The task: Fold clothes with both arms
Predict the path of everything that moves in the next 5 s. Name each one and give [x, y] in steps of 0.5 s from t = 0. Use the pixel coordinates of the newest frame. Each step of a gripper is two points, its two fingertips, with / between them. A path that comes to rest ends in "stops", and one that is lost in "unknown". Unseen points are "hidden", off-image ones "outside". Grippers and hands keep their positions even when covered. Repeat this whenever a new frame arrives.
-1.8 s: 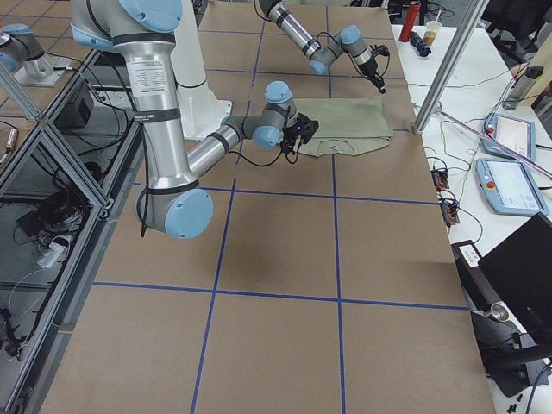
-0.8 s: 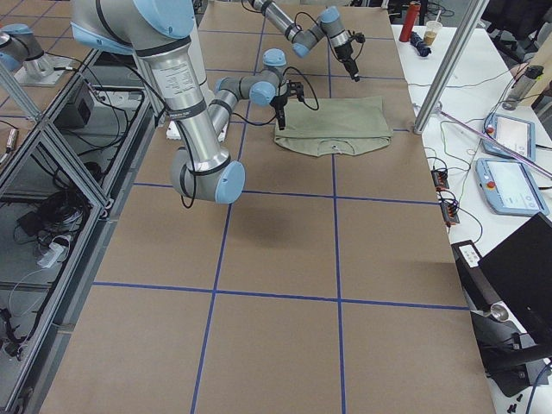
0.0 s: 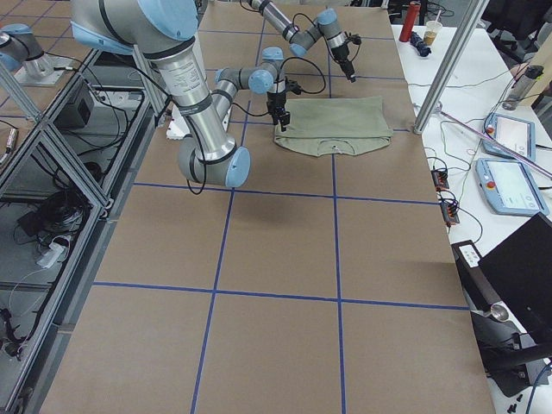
robot's right gripper: [276, 126]/[283, 132] [276, 128]/[281, 132] [279, 130]/[279, 130] [278, 138]/[278, 139] [273, 148]/[273, 149] [274, 142]/[281, 149] [288, 138]/[297, 147] [303, 142]/[312, 151] [308, 146]/[318, 154] [313, 152]/[324, 160] [323, 133]/[333, 142]

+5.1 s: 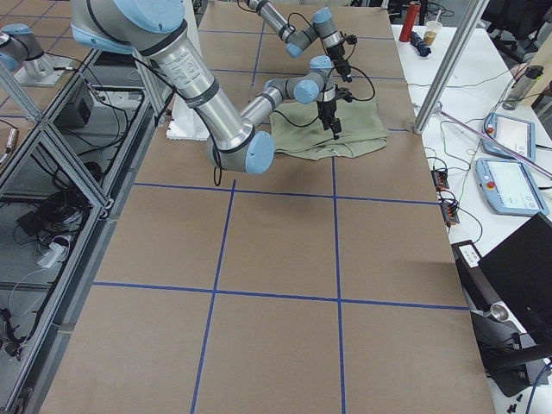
robot's right gripper: [326, 131]/[336, 140] [333, 135]/[342, 144] [343, 148]/[354, 156] [349, 144]/[360, 153] [350, 133]/[359, 141] [350, 138]/[359, 146] [364, 155]/[374, 162] [354, 143]/[363, 153] [324, 136]/[326, 150] [299, 132]/[292, 147] [288, 136]/[279, 150]

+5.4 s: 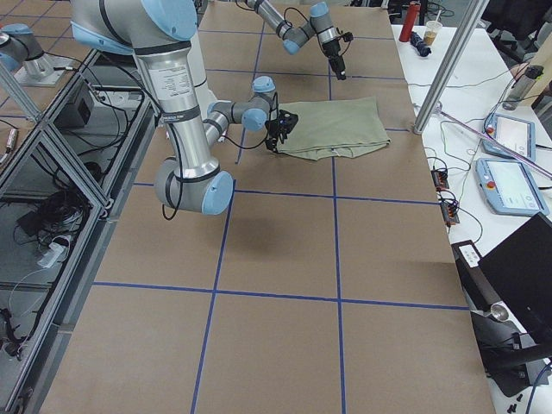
robot's left gripper: [341, 81]/[344, 81] [340, 80]/[344, 81] [341, 80]/[344, 80] [340, 80]/[344, 80] [334, 79]/[338, 78] [302, 83]/[306, 83] [279, 94]/[283, 96] [273, 97]/[276, 101] [269, 100]/[272, 103] stops
robot's right gripper: [285, 140]/[277, 153] [284, 142]/[277, 153] [282, 145]/[279, 150] [281, 145]/[280, 146] [276, 140]/[275, 141] [272, 136]/[271, 137] stops

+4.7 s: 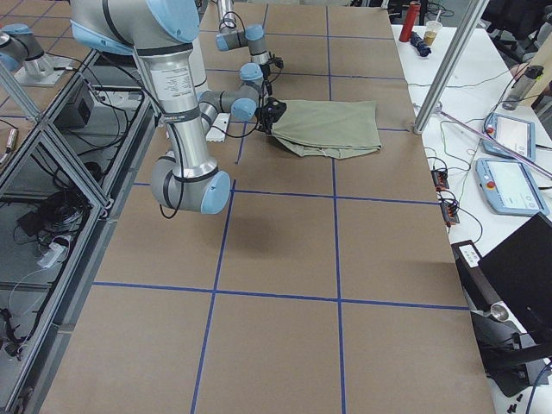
robot's left gripper: [268, 102]/[270, 104] [268, 102]/[268, 103] [264, 89]/[264, 89] [269, 72]/[269, 72] [304, 70]/[305, 70] [329, 80]/[329, 80] [342, 90]/[342, 90] [359, 84]/[362, 86] [350, 77]/[351, 79] [347, 55]/[344, 59] [350, 21]/[347, 26]
robot's right gripper: [271, 132]/[270, 133] [271, 132]/[270, 133] [264, 126]/[263, 127] [273, 108]/[271, 110] [311, 111]/[310, 112] [336, 121]/[334, 122] [344, 131]/[342, 132] [365, 139]/[356, 149] [375, 153]/[365, 170] [367, 198]/[368, 220] [359, 232]/[365, 256]

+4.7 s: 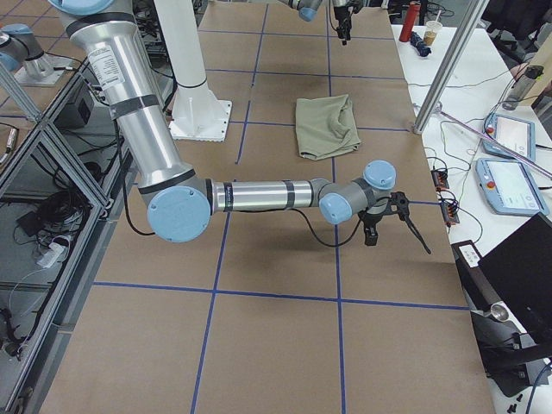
robot's left gripper: [348, 43]/[344, 47] [349, 5]/[346, 9] outside outside/[326, 1] outside/[326, 4] outside/[322, 6] stops
robot's right gripper: [364, 217]/[368, 241] [357, 238]/[361, 264] [347, 256]/[351, 283] [339, 264]/[342, 291] [338, 260]/[341, 288] [337, 254]/[341, 282] stops

